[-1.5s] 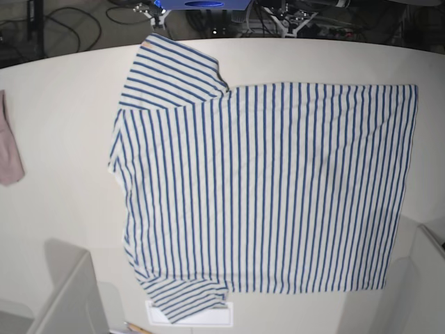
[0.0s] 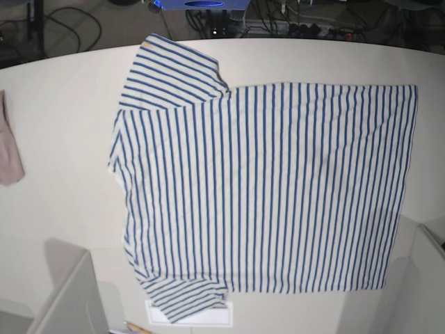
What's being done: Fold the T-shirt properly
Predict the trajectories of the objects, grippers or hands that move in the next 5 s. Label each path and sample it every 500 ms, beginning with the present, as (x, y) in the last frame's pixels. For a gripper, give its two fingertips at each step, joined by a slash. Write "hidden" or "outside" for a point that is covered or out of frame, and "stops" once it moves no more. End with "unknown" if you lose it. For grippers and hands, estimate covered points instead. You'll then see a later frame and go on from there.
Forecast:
robot's left gripper: outside outside (369, 33)/(369, 33) (404, 78)/(397, 78) (430, 94)/(413, 95) (425, 69)/(410, 70) (430, 70)/(415, 74) (418, 84)/(406, 89) (415, 91)/(404, 98) (408, 91)/(408, 91) (412, 72)/(411, 72)
robot's right gripper: outside outside (102, 60)/(102, 60) (136, 112)/(119, 104) (107, 102)/(94, 92) (140, 95)/(127, 87) (139, 85)/(138, 85) (139, 85)/(138, 85) (137, 84)/(136, 84) (137, 85)/(136, 85) (135, 74)/(135, 74)

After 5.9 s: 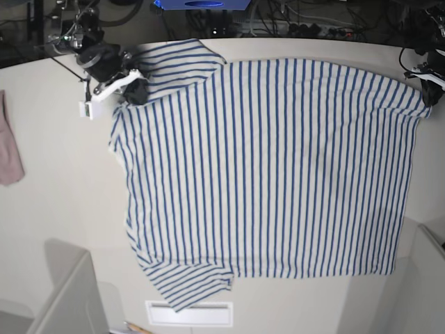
blue and white striped T-shirt: (259, 169) (263, 180) (265, 191) (264, 198) (264, 202) stops
robot's left gripper: (426, 103)/(425, 103) (428, 117)/(427, 117) (422, 126)/(422, 126) (422, 140)/(422, 140) (410, 148)/(410, 148) (414, 157)/(414, 157) (410, 165)/(409, 165) (421, 167)/(400, 172) outside/(423, 152) (418, 118)/(399, 132) (412, 131)/(396, 146)
robot's right gripper: (139, 104)/(138, 104) (143, 137)/(142, 137) (142, 166)/(141, 165) (141, 180)/(141, 180) (134, 182)/(134, 181) (139, 185)/(138, 185) (137, 186)/(136, 185) (127, 190)/(117, 184) (101, 158)/(92, 149) (113, 129)/(106, 119) (119, 126)/(113, 116)

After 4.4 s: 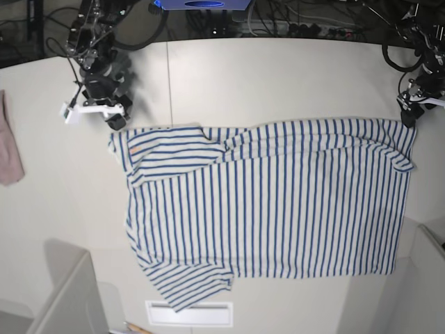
blue and white striped T-shirt: (263, 203) (263, 203) (263, 203) (263, 203) (263, 203) (263, 203) (262, 202) (260, 213) (256, 216) (248, 204) (243, 198)
robot's left gripper: (425, 111)/(406, 125) (412, 132)/(394, 146) (413, 130)/(397, 145) (425, 117)/(410, 134) (419, 124)/(403, 140) (406, 130)/(406, 130) (403, 133)/(402, 133) (428, 170)/(428, 170) (431, 148)/(430, 148) (418, 125)/(418, 125) (419, 138)/(395, 149)
robot's right gripper: (114, 130)/(107, 120) (118, 126)/(112, 115) (117, 136)/(108, 122) (121, 146)/(112, 130) (121, 146)/(113, 130) (120, 140)/(116, 132) (120, 137)/(119, 136) (103, 179)/(102, 178) (102, 165)/(102, 163) (95, 126)/(95, 124) (97, 126)/(97, 125)

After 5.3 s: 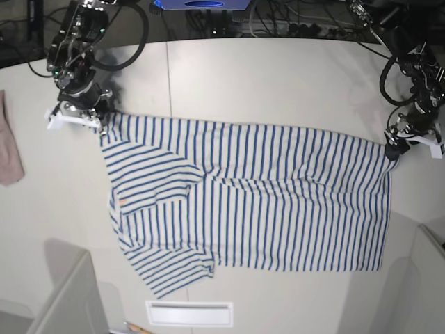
blue and white striped T-shirt: (243, 198) (243, 198) (243, 198) (246, 196) (255, 188) (265, 172) (264, 160) (261, 156) (259, 153) stops
robot's left gripper: (409, 144)/(389, 156) (396, 154)/(380, 163) (393, 155)/(377, 164) (384, 155)/(383, 156) (402, 132)/(401, 132) (410, 102)/(409, 102) (419, 92)/(411, 94) (418, 90)/(415, 91) (427, 83)/(421, 85) (438, 91)/(420, 100) (416, 99)/(413, 101)
robot's right gripper: (97, 126)/(96, 125) (97, 128)/(97, 127) (97, 128)/(97, 127) (97, 128)/(97, 126) (98, 126)/(98, 124) (99, 112)/(98, 110) (110, 91)/(110, 89) (112, 76)/(111, 75) stops

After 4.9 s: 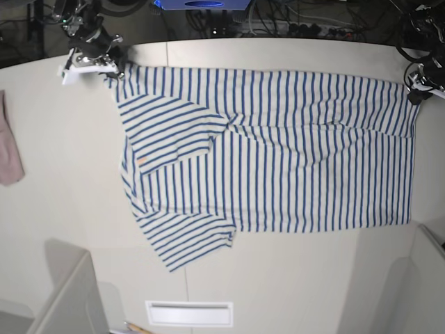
blue and white striped T-shirt: (259, 153) (262, 148) (265, 142) (268, 136) (265, 132) stops
robot's left gripper: (418, 98)/(411, 102) (425, 101)/(425, 102) (432, 94)/(432, 94) (417, 64)/(417, 64) (417, 59)/(416, 59) (424, 60)/(423, 60) (443, 56)/(425, 62) outside/(444, 106) outside/(426, 124) outside/(426, 115) outside/(427, 118)
robot's right gripper: (112, 77)/(111, 75) (111, 77)/(110, 75) (109, 85)/(108, 83) (109, 72)/(108, 71) (106, 60)/(105, 59) (105, 61)/(104, 60) (106, 65)/(98, 54) (87, 140)/(78, 130) (110, 210)/(100, 200) (131, 232)/(120, 224) (155, 232)/(142, 226)

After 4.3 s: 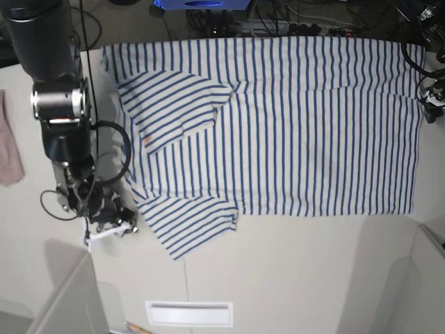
blue and white striped T-shirt: (265, 129) (265, 129) (265, 129) (265, 129) (265, 129) (265, 129) (265, 129) (265, 129) (266, 129) (266, 125) (268, 118)
robot's left gripper: outside/(427, 118) outside/(427, 117) outside/(427, 118) outside/(424, 157) (433, 208)/(413, 219) (425, 185)/(405, 195) (414, 190)/(394, 199) (406, 191)/(406, 191) (409, 195)/(409, 195) (414, 191)/(414, 191) (418, 178)/(418, 178)
robot's right gripper: (128, 227)/(117, 219) (160, 232)/(147, 227) (151, 230)/(144, 227) (148, 226)/(148, 226) (152, 227)/(152, 227) (151, 227)/(150, 227) (147, 226)/(147, 226) (147, 226)/(147, 226) (154, 228)/(154, 228) (145, 229)/(145, 229) (131, 208)/(130, 207)

